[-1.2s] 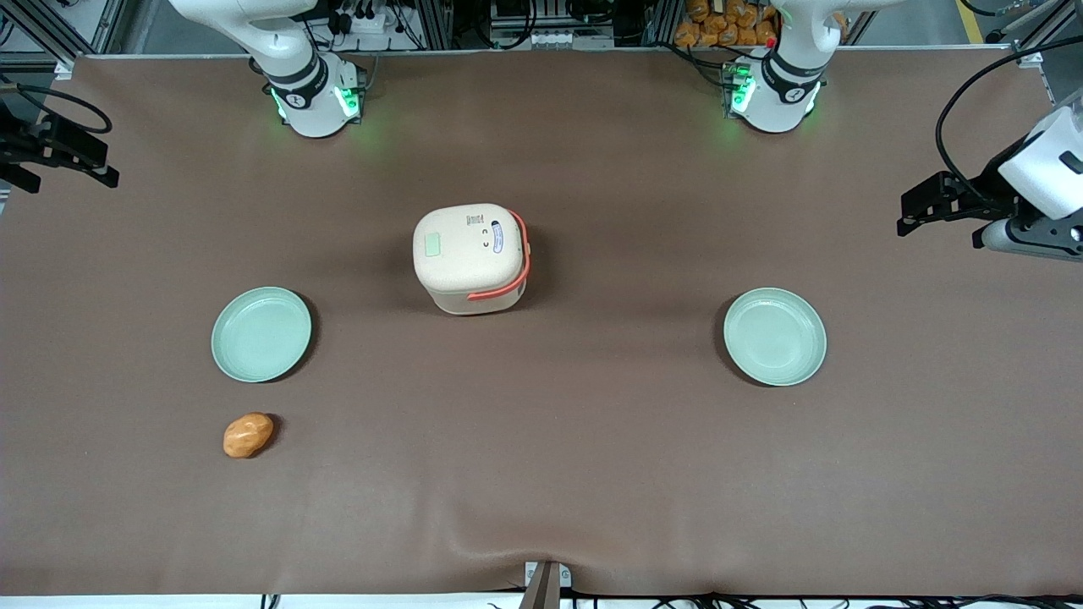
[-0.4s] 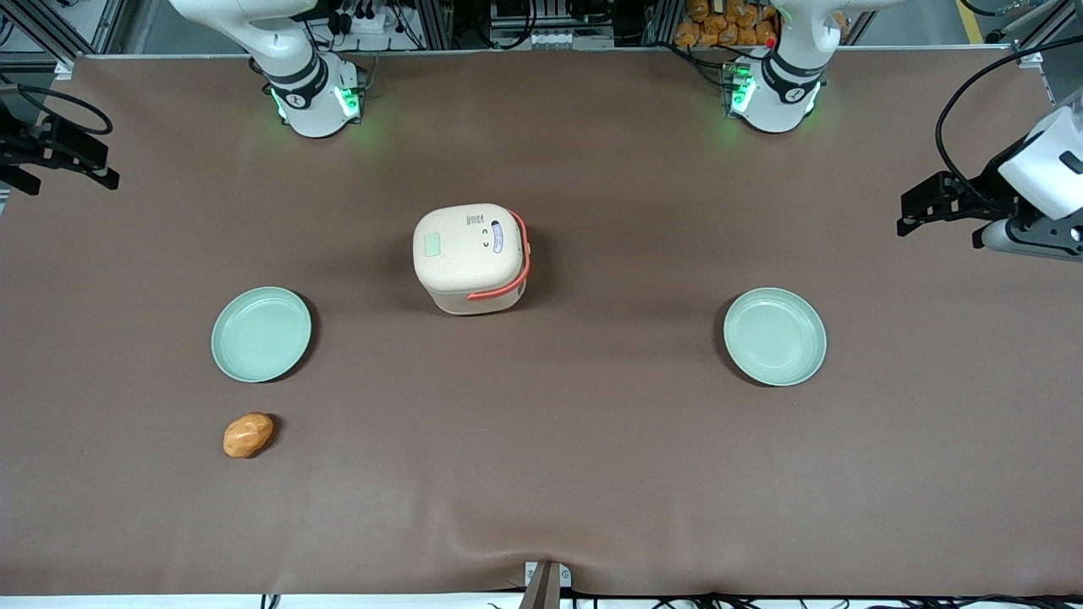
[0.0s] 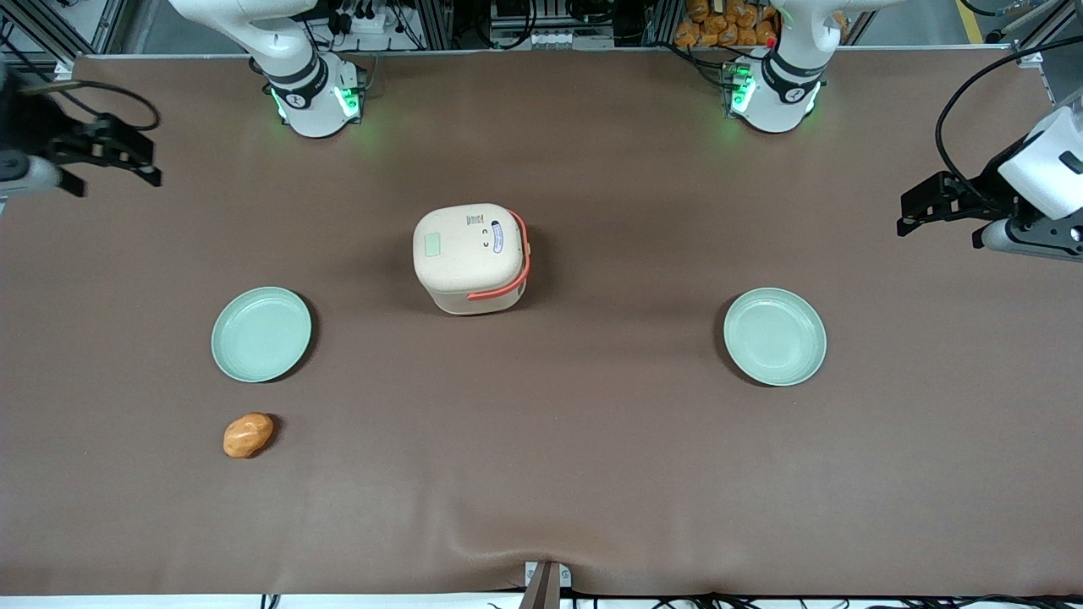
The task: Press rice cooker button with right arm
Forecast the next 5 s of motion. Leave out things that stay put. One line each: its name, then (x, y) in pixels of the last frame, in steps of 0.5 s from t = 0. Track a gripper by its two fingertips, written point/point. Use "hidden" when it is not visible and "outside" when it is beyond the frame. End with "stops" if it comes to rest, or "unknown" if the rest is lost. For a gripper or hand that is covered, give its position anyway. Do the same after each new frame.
gripper: (81, 187)/(155, 178) (214, 179)/(232, 177) (296, 166)/(297, 166) (342, 188)/(342, 188) (368, 205)/(369, 205) (402, 214)/(402, 214) (423, 229)/(423, 229) stops

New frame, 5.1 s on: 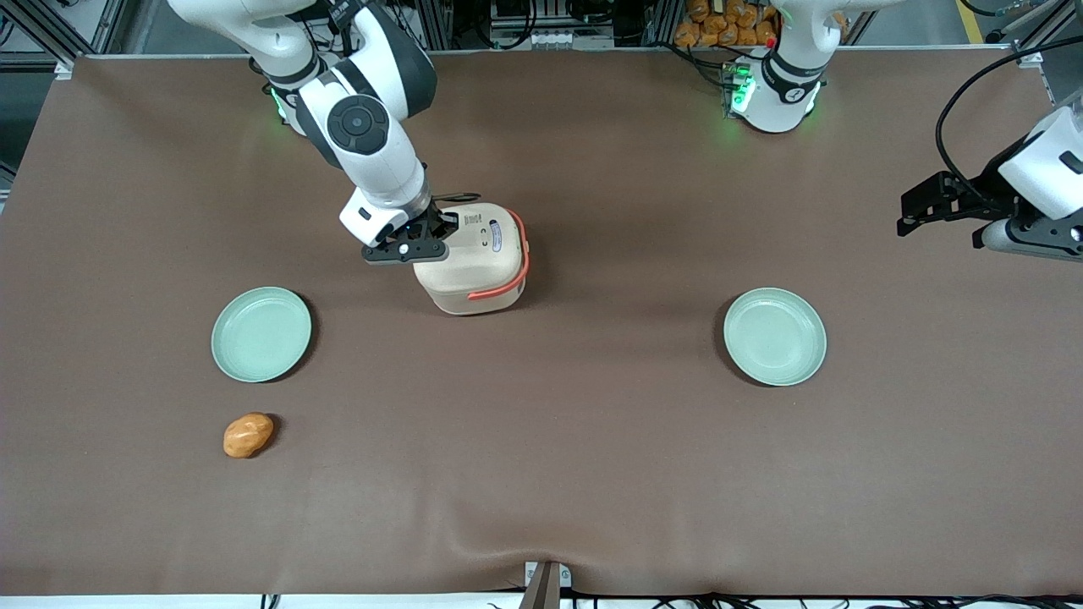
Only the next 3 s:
white rice cooker lid: (467, 245) (496, 221) (505, 213) stops
gripper: (422, 234)/(422, 234) (388, 207)/(388, 208) (204, 189)/(241, 189) (85, 191)/(159, 189) (77, 206)/(150, 204) (48, 188)/(125, 186) (38, 197)/(116, 196)

